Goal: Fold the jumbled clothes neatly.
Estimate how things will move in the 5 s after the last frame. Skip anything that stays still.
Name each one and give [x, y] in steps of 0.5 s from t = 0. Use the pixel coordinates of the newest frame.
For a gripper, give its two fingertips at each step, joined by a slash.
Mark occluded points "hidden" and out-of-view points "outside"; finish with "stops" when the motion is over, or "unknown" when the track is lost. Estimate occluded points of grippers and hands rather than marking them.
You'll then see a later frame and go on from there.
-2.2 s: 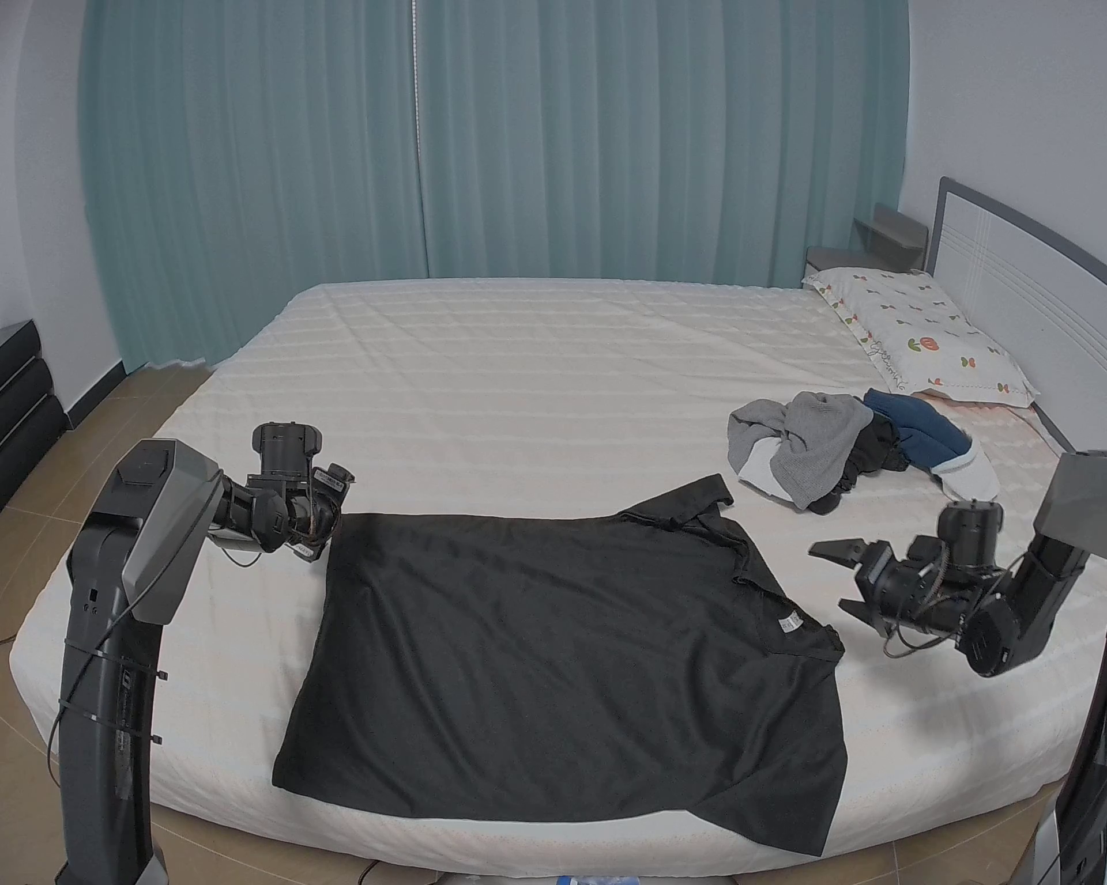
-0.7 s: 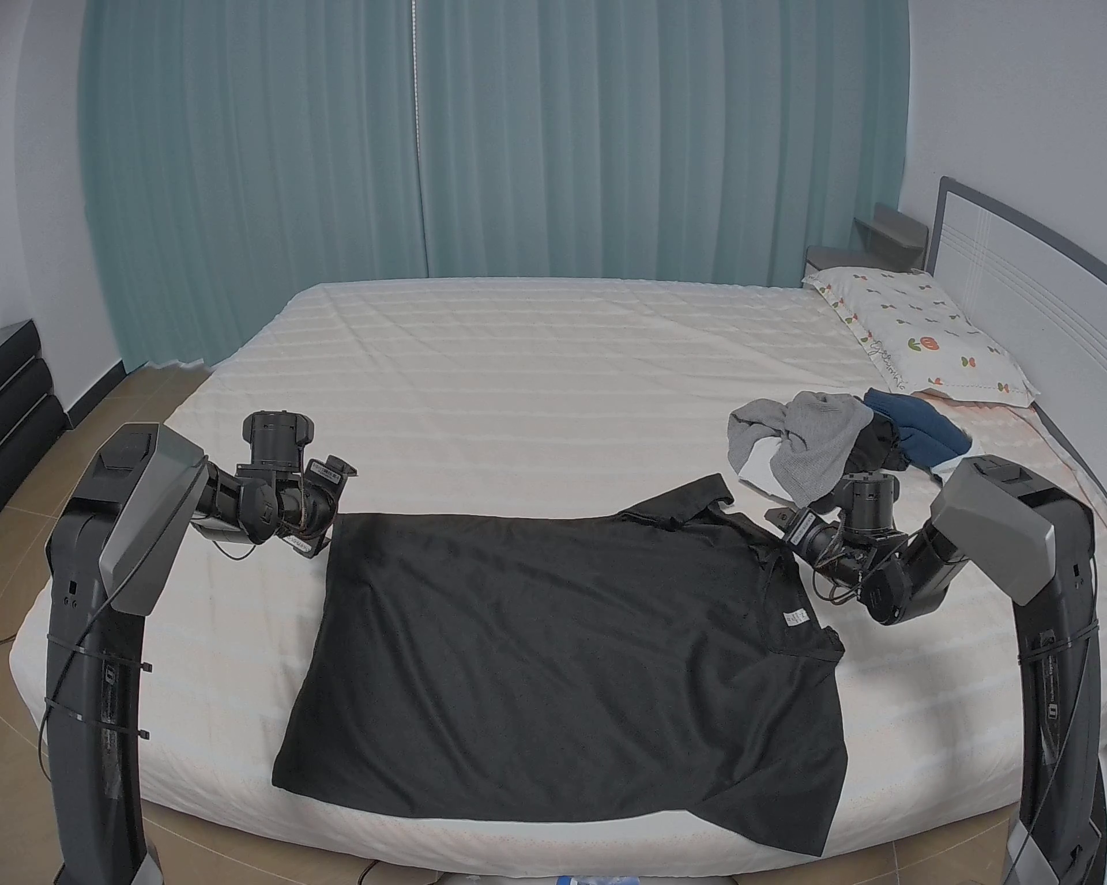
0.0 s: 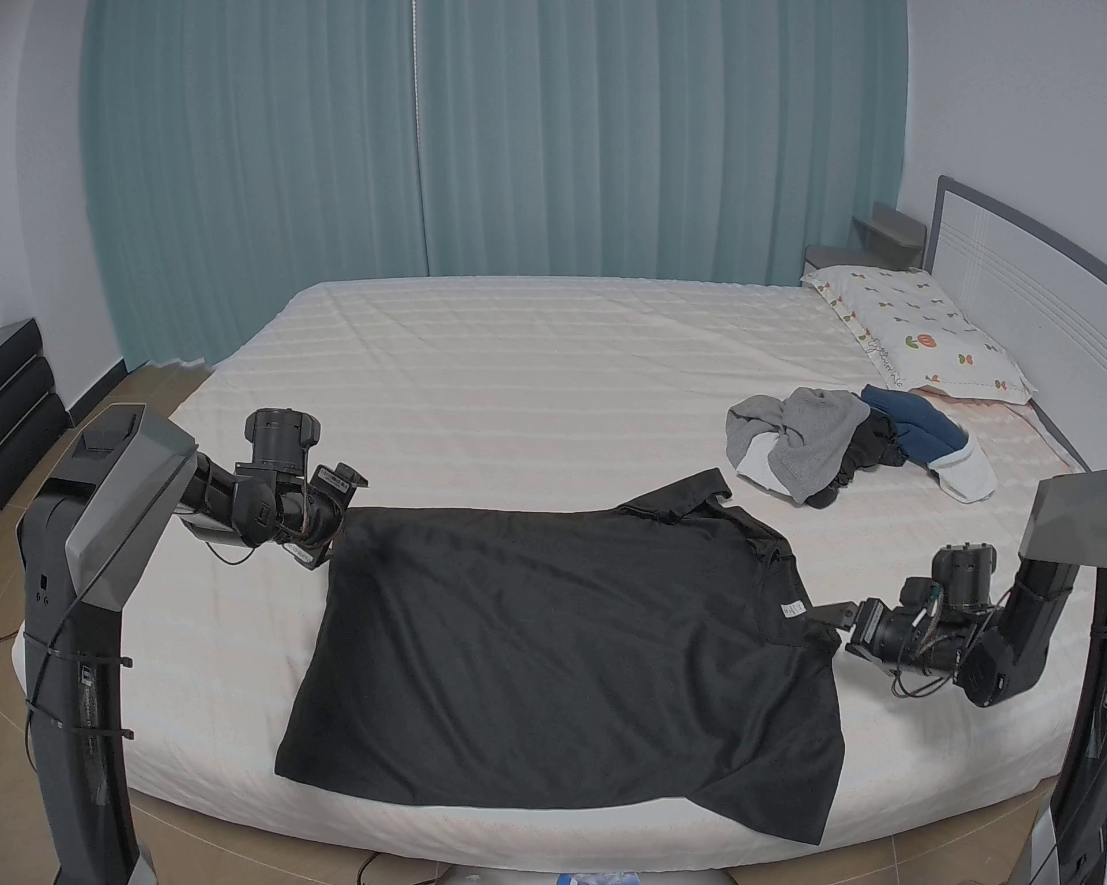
black T-shirt: [571, 655] [579, 629] [583, 624] [578, 624] [548, 629] stops
robot's left gripper: [332, 551]/[364, 487] [318, 636]/[358, 571] [307, 661]/[348, 595] [324, 670]/[367, 603] [316, 667]/[359, 599] [279, 691]/[321, 625] [274, 714]/[321, 654] [265, 736]/[321, 690] [262, 753]/[321, 713] [285, 738]/[300, 728] [264, 758]/[268, 756]
robot's right gripper: [810, 606]/[849, 639] [803, 667]/[844, 688] [809, 685]/[852, 705] [818, 692]/[861, 711] [799, 700]/[845, 715] [773, 706]/[822, 720] [809, 734]/[811, 734] [817, 767]/[820, 767] [811, 773]/[814, 773] [811, 772]/[814, 772] [808, 788]/[811, 788]

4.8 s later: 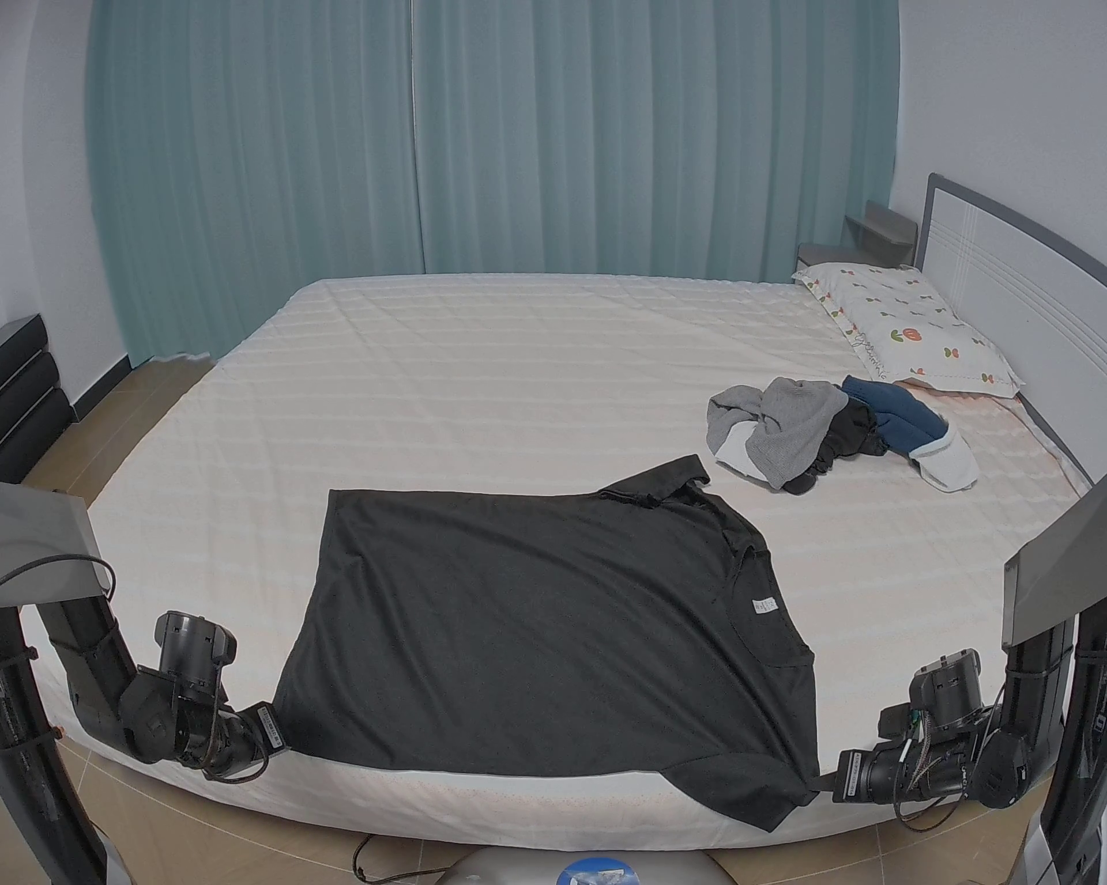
robot's left gripper: [274, 749]/[277, 747] [267, 743]/[270, 742] [239, 763]/[303, 743] [258, 741]/[318, 720] [282, 754]/[285, 753] [265, 755]/[268, 754] [262, 743]/[318, 720] [287, 735]/[297, 731] [266, 739]/[269, 738] [259, 757]/[262, 756] [251, 757]/[255, 757]
robot's right gripper: [811, 779]/[814, 779] [809, 770]/[812, 770] [811, 767]/[814, 768] [809, 763]/[812, 763] [810, 762]/[813, 762] [811, 756]/[814, 756] [810, 749]/[813, 750] [808, 748]/[811, 749] [809, 727]/[811, 727] stops

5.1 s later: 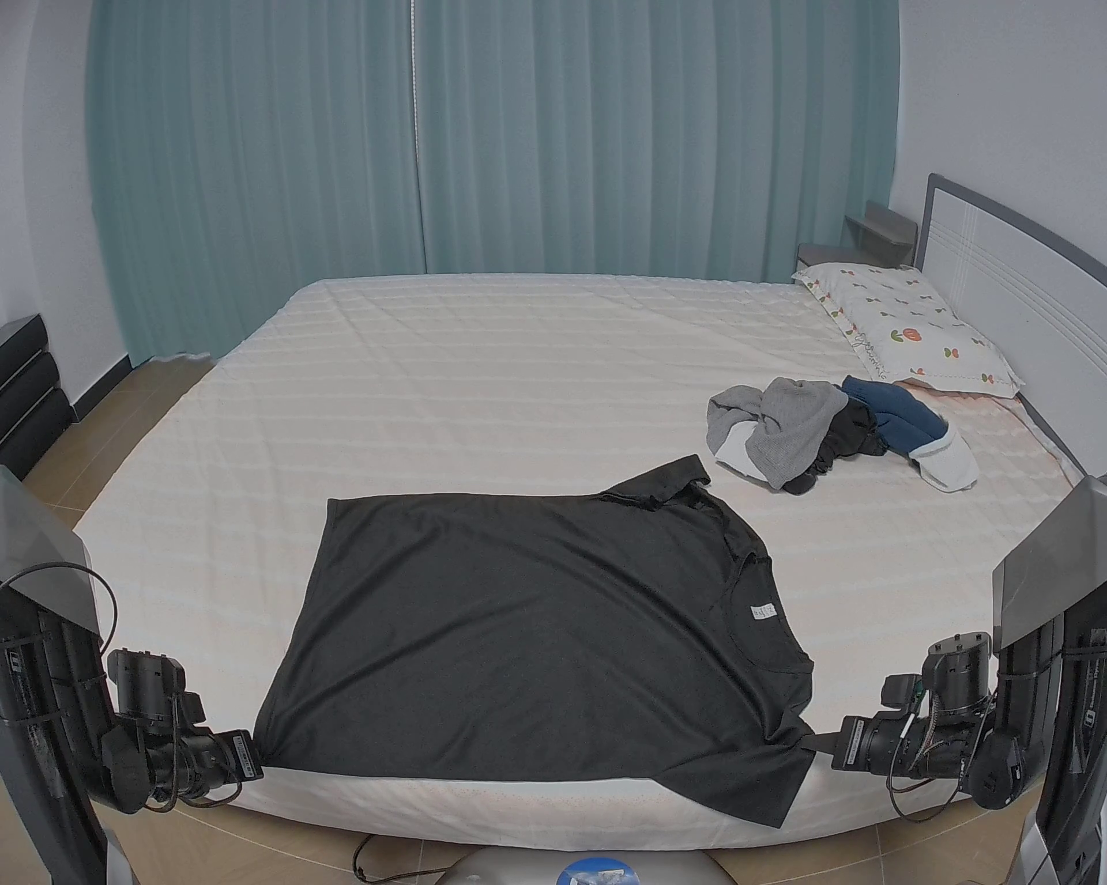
robot's right gripper: [805, 733]/[809, 733] [781, 698]/[830, 709] [780, 686]/[799, 691] [797, 634]/[799, 635] [784, 595]/[786, 596] [769, 595]/[816, 615] [778, 668]/[822, 677] [750, 707]/[796, 708] [763, 708]/[781, 708] [801, 720]/[804, 720] [822, 732]/[824, 733]

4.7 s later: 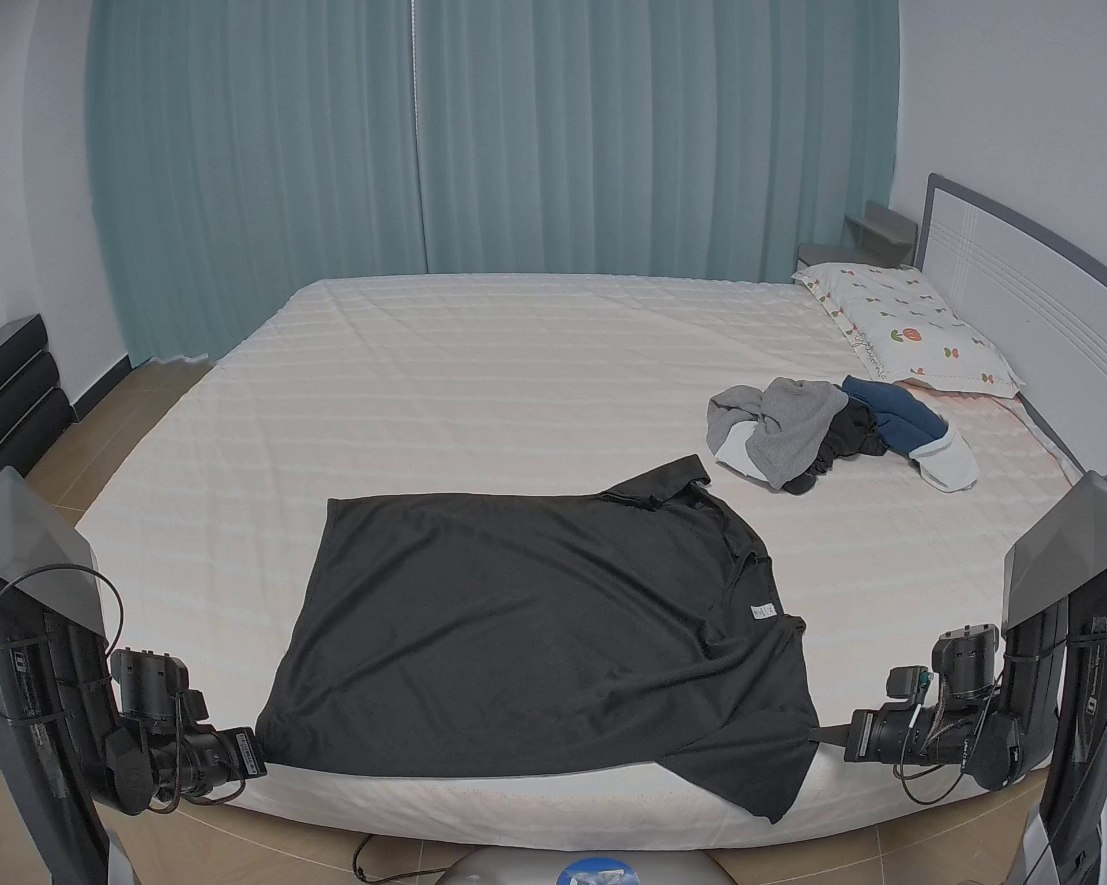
black T-shirt: [545, 631] [548, 636] [548, 650] [547, 665] [548, 680] [550, 684] [550, 671] [550, 657] [550, 651] stops
robot's left gripper: [255, 753]/[258, 752] [244, 742]/[247, 741] [226, 746]/[229, 746] [216, 766]/[220, 766] [217, 788]/[221, 789] [209, 803]/[213, 804] [203, 759]/[207, 759] [234, 690]/[237, 689] [237, 664]/[240, 662] [228, 681]/[232, 680] [234, 657]/[238, 655]
robot's right gripper: [812, 725]/[815, 726] [827, 744]/[829, 744] [835, 781]/[838, 780] [842, 790]/[845, 790] [855, 803]/[858, 803] [865, 810]/[868, 809] [867, 777]/[870, 777] [859, 702]/[862, 702] [848, 672]/[851, 672] [852, 685]/[855, 684] [847, 665]/[850, 665]

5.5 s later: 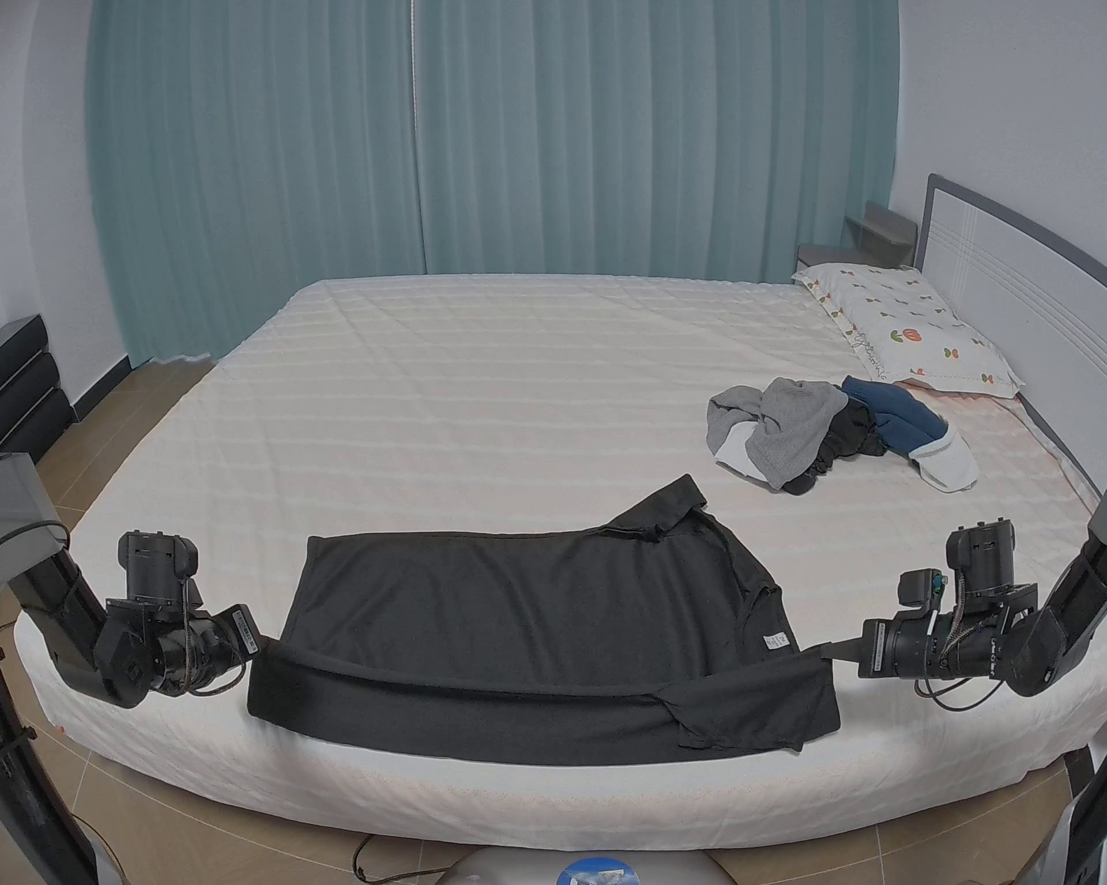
black T-shirt: [550, 641] [550, 640] [550, 640] [550, 640] [552, 640] [581, 646] stops
robot's left gripper: [249, 643]/[253, 642] [270, 634]/[273, 632] [269, 648]/[289, 635] [251, 656]/[304, 616] [248, 664]/[300, 624] [260, 660]/[312, 618] [298, 653]/[356, 612] [311, 643]/[364, 591] [325, 683]/[384, 638] [295, 706]/[361, 678] [280, 687]/[344, 655]
robot's right gripper: [827, 642]/[830, 642] [801, 629]/[804, 629] [771, 625]/[799, 631] [784, 612]/[827, 644] [784, 621]/[821, 658] [785, 620]/[821, 657] [787, 625]/[823, 661] [785, 630]/[821, 666] [784, 639]/[821, 674] stops

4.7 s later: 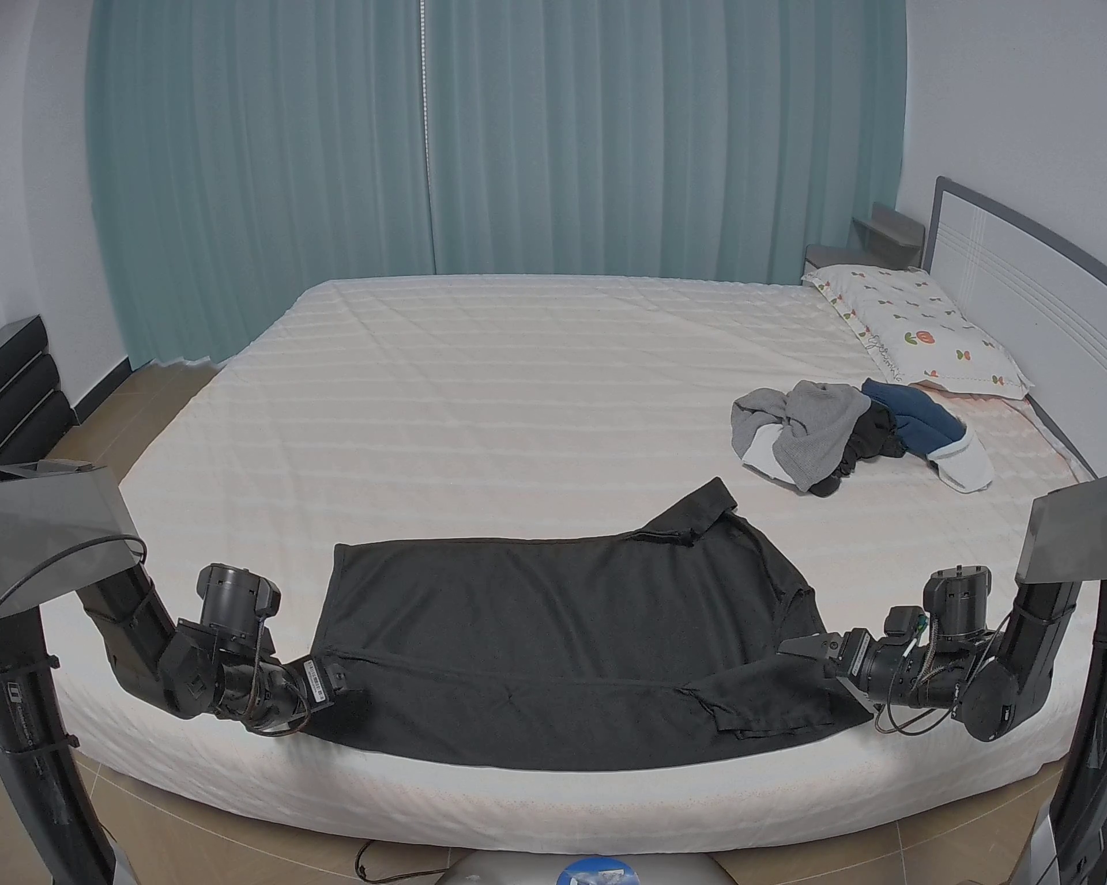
robot's left gripper: [290, 713]/[356, 688] [280, 665]/[340, 624] [302, 652]/[356, 606] [317, 653]/[355, 621] [324, 654]/[327, 651] [317, 658]/[320, 655] [319, 659]/[322, 657] [319, 661]/[322, 658] [320, 662]/[323, 660] [320, 663]/[323, 660] [295, 681]/[349, 640]
robot's right gripper: [784, 640]/[821, 675] [784, 639]/[821, 674] [794, 626]/[831, 662] [799, 626]/[837, 658] [799, 625]/[839, 654] [789, 623]/[830, 651] [781, 633]/[822, 656] [809, 636]/[811, 637] [825, 621]/[827, 622] [824, 622]/[827, 624] [799, 615]/[838, 642]

